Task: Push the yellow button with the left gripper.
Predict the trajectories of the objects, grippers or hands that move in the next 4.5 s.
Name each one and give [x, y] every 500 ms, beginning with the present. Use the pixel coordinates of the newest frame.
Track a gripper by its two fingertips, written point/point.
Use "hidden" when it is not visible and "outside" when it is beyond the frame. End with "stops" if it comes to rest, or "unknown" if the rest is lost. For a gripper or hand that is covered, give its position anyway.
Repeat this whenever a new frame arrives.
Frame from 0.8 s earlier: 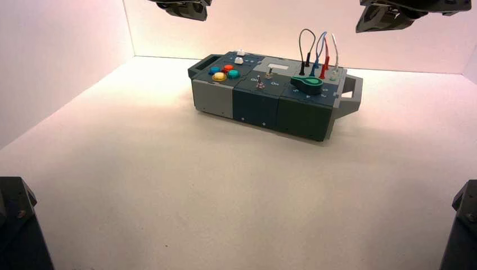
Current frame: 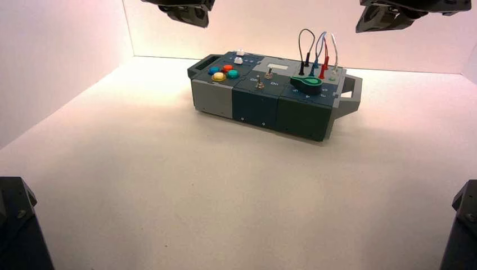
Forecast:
robot's left gripper: [204, 20]/[204, 20] [212, 42]/[212, 42] [215, 61]/[215, 61] [217, 60]/[217, 60] [218, 66]/[218, 66] [219, 69]/[219, 69] [221, 70]/[221, 70] [220, 63]/[221, 63] [210, 38]/[210, 38] [173, 23]/[173, 23]
robot's right gripper: [373, 27]/[373, 27] [373, 24]/[373, 24] [373, 23]/[373, 23] [376, 18]/[376, 18] [376, 17]/[376, 17] [376, 17]/[376, 17] [376, 17]/[376, 17] [377, 17]/[377, 17] [377, 16]/[377, 16] [382, 11]/[382, 11]

